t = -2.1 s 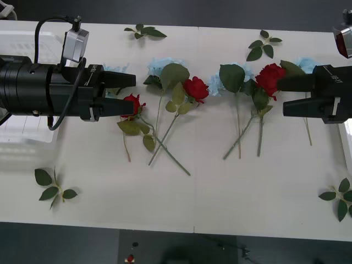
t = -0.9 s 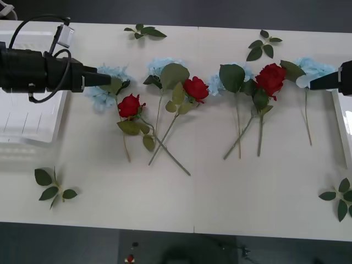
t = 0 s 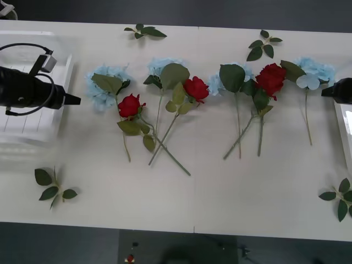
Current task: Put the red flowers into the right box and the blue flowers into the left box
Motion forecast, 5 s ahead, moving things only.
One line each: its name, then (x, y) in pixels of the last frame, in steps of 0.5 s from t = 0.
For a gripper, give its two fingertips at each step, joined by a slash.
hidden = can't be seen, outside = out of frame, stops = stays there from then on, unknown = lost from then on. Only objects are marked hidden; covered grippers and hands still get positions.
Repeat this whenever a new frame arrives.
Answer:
blue hydrangea: (109, 92) (109, 92) (109, 92) (113, 94) (115, 95) (116, 94) (118, 92) (107, 45) (11, 8) (13, 91) (19, 99)
blue hydrangea: (308, 79) (308, 79) (308, 79) (308, 79) (308, 79) (308, 78) (309, 78) (310, 67) (334, 44) (333, 38) (312, 37)
robot's left gripper: (79, 100)/(59, 96) (108, 98)/(86, 92) (116, 102)/(92, 96) (123, 105)/(99, 98) (124, 108)/(108, 103) (121, 109)/(110, 105) (112, 111)/(112, 111) (105, 72)/(105, 72) outside outside (52, 89)/(28, 75)
robot's right gripper: (325, 93)/outside (316, 96)/(346, 101) (303, 94)/(331, 99) (299, 93)/(326, 99) (292, 98)/(315, 106) (302, 102)/(303, 102) (302, 102)/(302, 102) (302, 92)/(302, 92) (328, 73)/(328, 73) (350, 73)/(350, 73) (318, 87)/(318, 87)

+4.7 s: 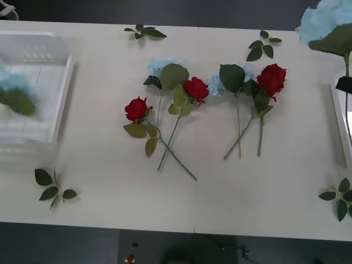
blue hydrangea: (13, 91) (23, 104) stops
blue hydrangea: (331, 36) (300, 37) (267, 36) (234, 35) (202, 34) (201, 34) (201, 34) (194, 33) (144, 25) (49, 10) hidden
robot's left gripper: outside (88, 104)/(68, 91) (131, 143)/(130, 121) (172, 141)/(173, 117) (206, 141)/(202, 118) (227, 127)/(220, 107) (223, 114)/(223, 114) (223, 114)/(223, 114) (173, 101)/(173, 101) (54, 67)/(54, 67) outside
robot's right gripper: (341, 80)/(341, 80) (292, 82)/(292, 82) (237, 83)/(237, 82) (201, 81)/(201, 81) (201, 78)/(201, 78) (201, 78)/(201, 78) (201, 78)/(201, 78) (199, 81)/(202, 75) (197, 85)/(204, 71) (224, 88)/(236, 85) (264, 85)/(285, 100)

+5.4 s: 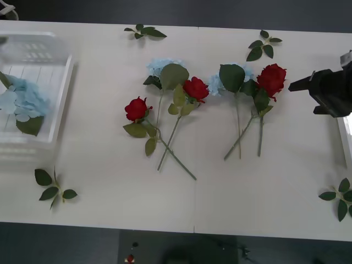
blue hydrangea: (2, 41) (14, 50) (26, 59) stops
red rose: (268, 91) (268, 91) (268, 91) (268, 91) (267, 89) (263, 88) (261, 88) (264, 88) (268, 85) (283, 62) (316, 46)
red rose: (259, 99) (259, 99) (259, 99) (258, 99) (254, 97) (246, 95) (245, 94) (247, 94) (248, 91) (258, 89) (263, 90)
blue hydrangea: (232, 84) (232, 84) (232, 84) (231, 84) (229, 84) (224, 84) (223, 83) (224, 83) stops
robot's left gripper: outside outside (63, 73)/(43, 70) (104, 95)/(80, 89) (124, 105)/(98, 110) (148, 123)/(121, 129) (154, 120)/(126, 128) (152, 118)/(126, 127) (148, 115)/(131, 120) (145, 116)/(137, 117) (141, 107)/(133, 107)
robot's right gripper: (293, 88)/(314, 109) (310, 93)/(335, 112) (296, 103)/(322, 119) (284, 102)/(312, 113) (269, 97)/(294, 110) (255, 93)/(278, 105) (255, 98)/(279, 104) (266, 100)/(268, 100) (264, 98)/(264, 98) (283, 73)/(283, 73) (310, 66)/(310, 66)

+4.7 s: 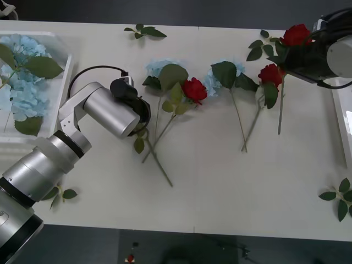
red rose: (141, 129) (140, 119) (134, 113) (134, 114) (134, 114) (134, 114) (134, 114) (134, 116) (139, 103) (134, 76) (130, 60)
red rose: (290, 53) (333, 42) hidden hidden hidden hidden hidden hidden hidden hidden hidden
robot's left gripper: (141, 113)/(133, 113) (142, 99)/(134, 98) (137, 96)/(125, 93) (137, 104)/(108, 96) (141, 123)/(113, 118) (141, 111)/(113, 106) (144, 115)/(120, 111) (143, 121)/(132, 119) (142, 117)/(141, 117) (132, 87)/(132, 87) (127, 80)/(126, 80)
robot's right gripper: (289, 69)/(289, 69) (333, 61)/(334, 61) outside outside outside outside outside (306, 103)/(336, 109) (269, 96)/(298, 103) (263, 97)/(290, 102) (259, 84)/(287, 93)

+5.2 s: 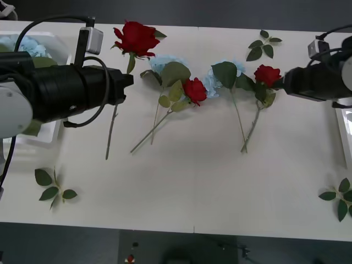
red rose: (131, 56) (138, 48) (165, 40) (198, 32) (209, 34) (210, 40) (213, 40) (212, 41) (241, 38) (294, 33) hidden
robot's left gripper: (130, 78)/(130, 78) (139, 80)/(139, 79) (184, 73)/(184, 72) (214, 61)/(214, 61) (226, 68)/(226, 68) (227, 70)/(227, 70) (233, 74)/(232, 74) (232, 72)/(232, 72) (233, 73)/(227, 66) (147, 98)/(148, 84) (114, 97)/(102, 78)
robot's right gripper: (275, 85)/(303, 92) (309, 102)/(328, 100) (301, 125)/(304, 99) (275, 136)/(277, 101) (236, 147)/(240, 113) (218, 141)/(226, 110) (208, 143)/(216, 118) (211, 128)/(212, 127) (213, 126)/(213, 125) (282, 96)/(282, 96) outside

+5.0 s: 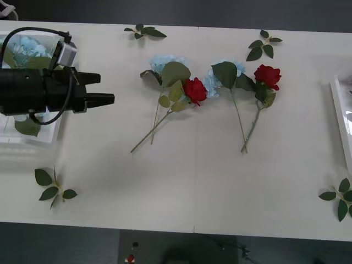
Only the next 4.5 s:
blue hydrangea: (168, 78) (168, 78) (168, 78) (168, 78) (168, 78) (168, 78) (168, 78) (167, 79) (153, 84) (135, 97)
robot's left gripper: (112, 97)/(100, 79) (153, 92)/(131, 86) (163, 91)/(136, 89) (155, 103)/(128, 99) (152, 114)/(126, 110) (165, 114)/(138, 110) (167, 116)/(141, 111) (161, 116)/(152, 114) (145, 118)/(145, 118) (116, 138)/(116, 138)
robot's right gripper: outside outside outside outside outside (294, 101)/(321, 108) (264, 85)/(290, 96) (258, 92)/(285, 101) (249, 100)/(276, 108) (250, 104)/(271, 110)

